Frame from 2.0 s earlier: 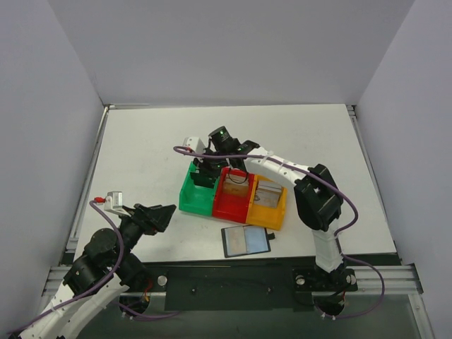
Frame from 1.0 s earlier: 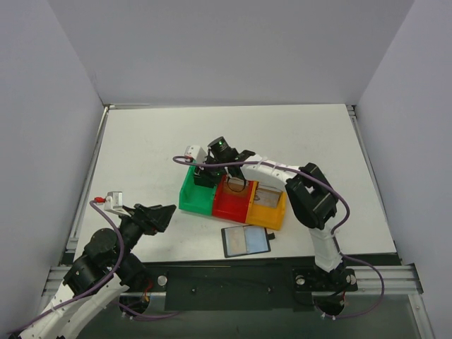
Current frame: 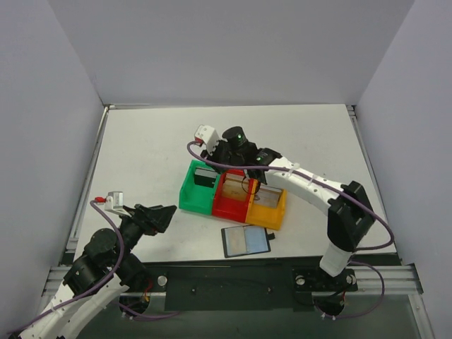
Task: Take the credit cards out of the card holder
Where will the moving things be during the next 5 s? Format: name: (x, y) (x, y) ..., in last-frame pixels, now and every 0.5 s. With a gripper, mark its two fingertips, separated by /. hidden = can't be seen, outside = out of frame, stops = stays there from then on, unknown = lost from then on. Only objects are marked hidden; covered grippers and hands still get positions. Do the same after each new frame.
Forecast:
robot's left gripper: (162, 207)/(175, 206) (192, 217)/(205, 218) (216, 237)/(226, 240) (216, 231)/(225, 233) (212, 227)/(221, 229) (214, 237)/(223, 239) (210, 238)/(218, 239) (202, 241)/(209, 240) stops
robot's right gripper: (206, 163)/(208, 160) (233, 219)/(249, 199) (247, 232)/(268, 220) (252, 223)/(276, 214) (261, 216)/(287, 207) (248, 226)/(271, 215) (232, 243)/(245, 234) (230, 248)/(236, 243) (234, 246)/(237, 244) (239, 244)/(241, 243) (235, 249)/(248, 241)

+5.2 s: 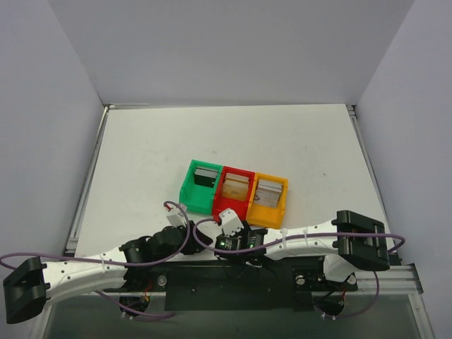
robot's left gripper: (205, 241)/(212, 240) (209, 243)/(216, 242) (222, 240)/(228, 239) (229, 241)/(229, 241) stops
robot's right gripper: (235, 250)/(246, 243) (236, 248)/(240, 246) (240, 248)/(243, 246) (247, 248)/(251, 246) (244, 249)/(258, 242) (241, 255)/(251, 246) (247, 248)/(252, 244) (239, 254)/(249, 244) (242, 251)/(247, 247) (247, 248)/(247, 248) (249, 250)/(256, 244)

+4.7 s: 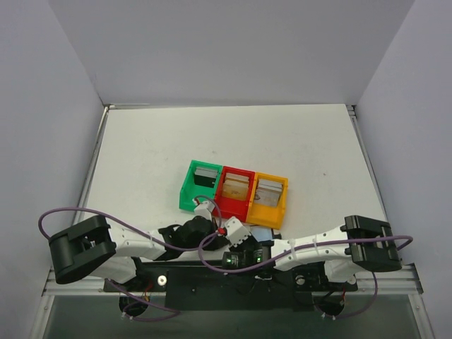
robot's left gripper: (228, 241)/(228, 241) (227, 241)/(227, 241) (221, 243)/(221, 243) (220, 243)/(220, 243) (216, 241)/(216, 241) (214, 242)/(216, 242) (215, 242)/(217, 241) (215, 242)/(217, 241) (215, 241)/(217, 241) (230, 237)/(232, 237) (238, 239)/(239, 239)
robot's right gripper: (250, 246)/(250, 246) (248, 252)/(256, 245) (247, 251)/(249, 249) (247, 254)/(247, 254) (240, 242)/(248, 237) (243, 245)/(254, 239) (236, 245)/(250, 238) (236, 243)/(242, 241) (247, 243)/(247, 243) (252, 243)/(252, 243) (256, 243)/(256, 243)

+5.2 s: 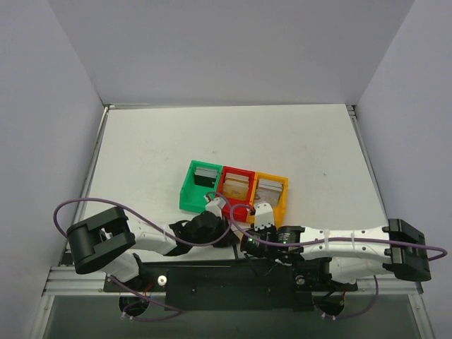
robot's right gripper: (260, 243)/(261, 243) (254, 242)/(261, 240) (242, 249)/(248, 246) (243, 251)/(253, 246) (260, 247)/(269, 245) (275, 241)/(285, 241) (254, 233)/(262, 231) (253, 248)/(259, 246) (250, 246)/(256, 245) stops

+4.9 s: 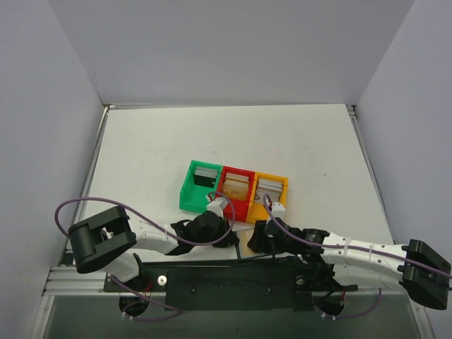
robot's right gripper: (250, 244)/(256, 244) (251, 245)/(257, 244) (253, 246)/(258, 246) (258, 246)/(259, 246) (258, 244)/(259, 244) (259, 244)/(260, 244) (260, 244)/(260, 244) (263, 245)/(263, 245) (265, 245)/(265, 245) (261, 243)/(267, 244) (255, 243)/(262, 244)

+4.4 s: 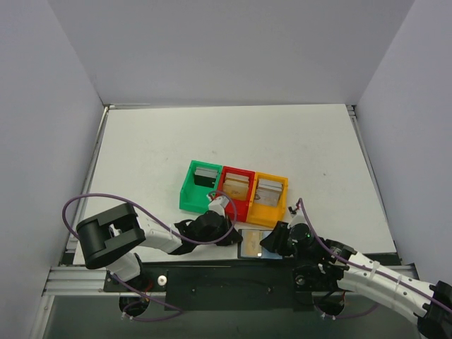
robot's right gripper: (262, 243)/(267, 244) (255, 242)/(262, 243) (255, 244)/(261, 245) (252, 244)/(258, 245) (254, 242)/(256, 242) (256, 242)/(257, 242) (258, 242)/(258, 242) (259, 243)/(259, 243) (259, 243)/(260, 243) (255, 244)/(258, 244) (254, 243)/(258, 244)

